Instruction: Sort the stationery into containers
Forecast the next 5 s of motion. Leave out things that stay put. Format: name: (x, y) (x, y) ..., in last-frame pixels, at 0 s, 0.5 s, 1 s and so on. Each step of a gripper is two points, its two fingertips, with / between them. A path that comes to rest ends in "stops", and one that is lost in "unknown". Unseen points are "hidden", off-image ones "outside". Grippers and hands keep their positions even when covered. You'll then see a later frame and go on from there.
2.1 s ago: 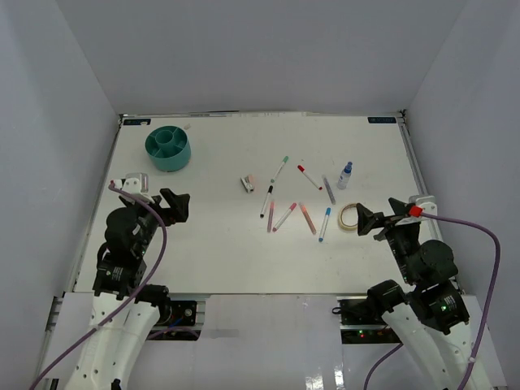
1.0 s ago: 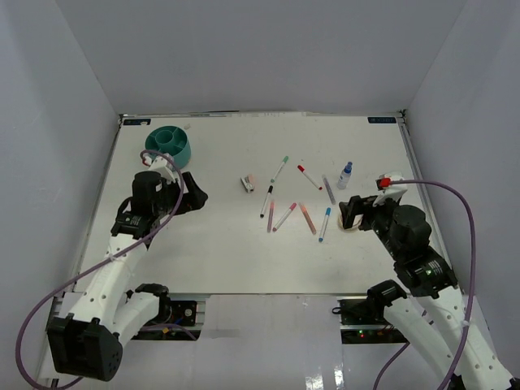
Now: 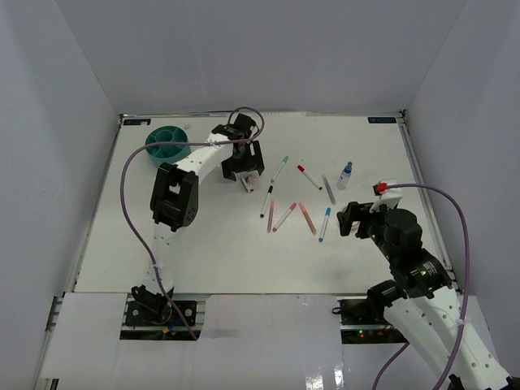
small pink and white stapler: (248, 183) (248, 183) (248, 183) (245, 182) (235, 178) (225, 173) (215, 169) (205, 165) (195, 161) (184, 157) (174, 153)
robot's left gripper: (235, 179)/(258, 174) (236, 181)/(257, 176) (241, 183)/(257, 180) (242, 181)/(252, 179) (230, 167)/(240, 165) (185, 145)/(196, 142) (144, 140)/(155, 135) (136, 143)/(146, 139) (141, 136)/(152, 135) (149, 137)/(159, 138) (151, 140)/(161, 140)
robot's right gripper: (338, 213)/(365, 209) (337, 214)/(363, 210) (335, 216)/(361, 211) (335, 217)/(361, 211) (334, 217)/(360, 211) (334, 217)/(360, 211) (333, 218)/(359, 212) (331, 219)/(357, 213) (330, 220)/(356, 213) stops

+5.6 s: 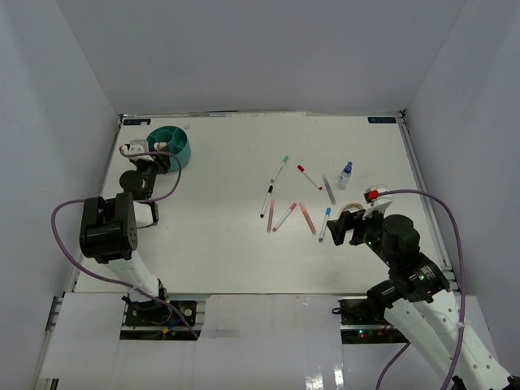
small pink and white stapler: (162, 148) (162, 147) (163, 147) (163, 146) (164, 145) (164, 145) (165, 144) (170, 148) (175, 153) (180, 158) (186, 162)
robot's left gripper: (158, 145)/(168, 145) (159, 147)/(169, 147) (162, 145)/(172, 144) (158, 141)/(168, 141) (160, 142)/(169, 141) (160, 142)/(169, 140) (159, 142)/(169, 141) (161, 143)/(171, 142) (161, 143)/(171, 143) (161, 141)/(171, 141) (176, 127)/(186, 133)
robot's right gripper: (327, 222)/(352, 214) (327, 222)/(351, 214) (326, 222)/(350, 214) (326, 223)/(350, 215) (326, 223)/(350, 215) (325, 223)/(349, 215) (324, 224)/(348, 215) (324, 224)/(348, 215) (323, 225)/(346, 216) (322, 225)/(345, 216) (313, 231)/(333, 219)

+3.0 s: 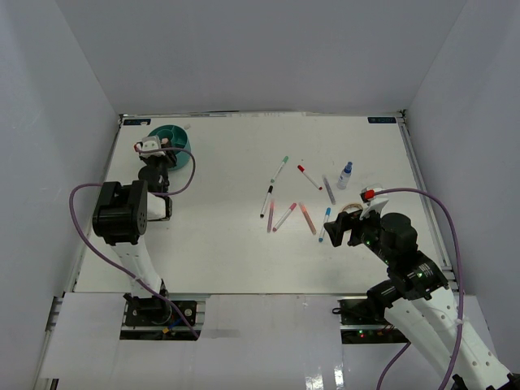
small pink and white stapler: (165, 144) (170, 149) (175, 153) (181, 158) (186, 163) (191, 168) (197, 172) (202, 177) (207, 182) (212, 187) (218, 191)
robot's left gripper: (159, 142)/(169, 141) (161, 143)/(171, 142) (161, 143)/(171, 142) (161, 141)/(172, 141) (179, 129)/(188, 135) (205, 159)/(210, 169) (216, 178)/(221, 188) (223, 185)/(227, 195) (225, 186)/(229, 196) stops
robot's right gripper: (324, 224)/(348, 215) (324, 224)/(348, 215) (323, 225)/(346, 216) (322, 225)/(345, 216) (312, 231)/(331, 219) (286, 218)/(299, 200) (248, 174)/(262, 152) (228, 183)/(244, 169) (219, 191)/(233, 179) (217, 192)/(226, 186) (219, 191)/(224, 188)

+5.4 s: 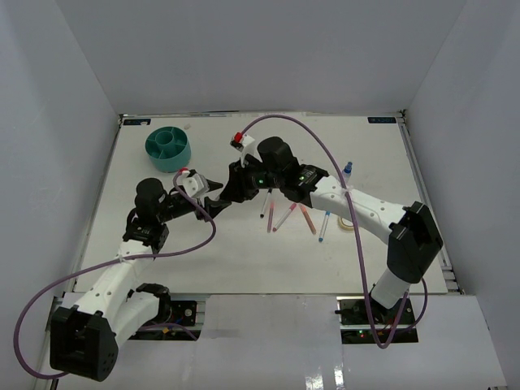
small pink and white stapler: (222, 195) (222, 193) (223, 191) (223, 189) (224, 187) (224, 185) (225, 183) (225, 181) (226, 179) (201, 158) (181, 146)
robot's left gripper: (223, 185)/(232, 201) (223, 190)/(231, 206) (235, 190)/(238, 205) (245, 194)/(246, 209) (249, 198)/(250, 212) (250, 201)/(250, 212) (250, 202)/(250, 211) (250, 202)/(250, 210) (240, 192)/(243, 200) (183, 141)/(190, 146) (174, 146)/(180, 150)
robot's right gripper: (221, 195)/(226, 191) (236, 197)/(239, 189) (250, 206)/(250, 197) (247, 207)/(247, 198) (247, 208)/(246, 199) (247, 206)/(247, 197) (248, 205)/(247, 197) (250, 209)/(249, 192) (261, 207)/(267, 177) (278, 229)/(290, 203) (282, 230)/(295, 204)

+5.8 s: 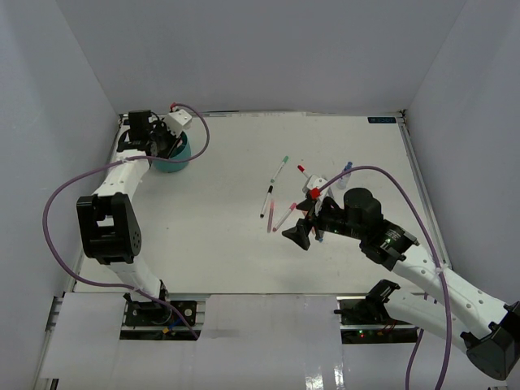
robot's left gripper: (169, 141)/(176, 146) (171, 148)/(177, 153) (170, 147)/(176, 152) (170, 146)/(176, 151) (170, 146)/(176, 152) (168, 145)/(178, 155) (165, 140)/(180, 152) (150, 132)/(178, 138) (177, 178)/(200, 179) (188, 189)/(211, 192) (189, 191)/(212, 194)
robot's right gripper: (282, 232)/(295, 207) (282, 232)/(295, 207) (282, 235)/(294, 210) (281, 236)/(293, 211) (281, 238)/(292, 212) (280, 239)/(291, 213) (281, 237)/(292, 212) (296, 219)/(318, 206) (337, 220)/(362, 227) (353, 218)/(370, 227) (358, 216)/(366, 221)

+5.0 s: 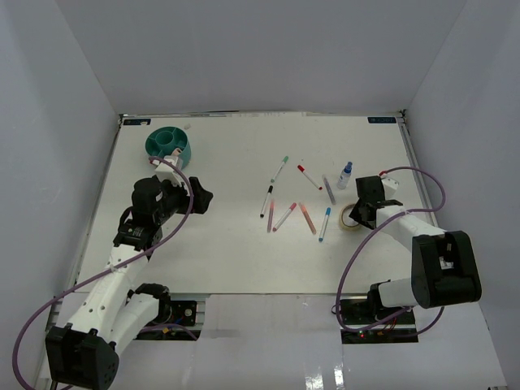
beige tape roll: (351, 217) (348, 212) (300, 208) (265, 201) (261, 199) (258, 196) (217, 174) (171, 153) (145, 144) (148, 142) (151, 145)
robot's left gripper: (189, 191)/(212, 194) (208, 190)/(227, 194) (224, 183)/(238, 186) (238, 185)/(252, 185) (250, 187)/(262, 186) (254, 188)/(257, 188) (229, 179)/(234, 179) (151, 132)/(156, 131) (134, 134)/(139, 133) (138, 131)/(143, 130) (140, 134)/(145, 132)
robot's right gripper: (358, 216)/(366, 221) (364, 212)/(365, 212) (304, 200)/(305, 200) (269, 189)/(269, 188) (265, 186)/(265, 186) (264, 187)/(267, 183) (264, 195)/(280, 176) (274, 210)/(290, 191) stops

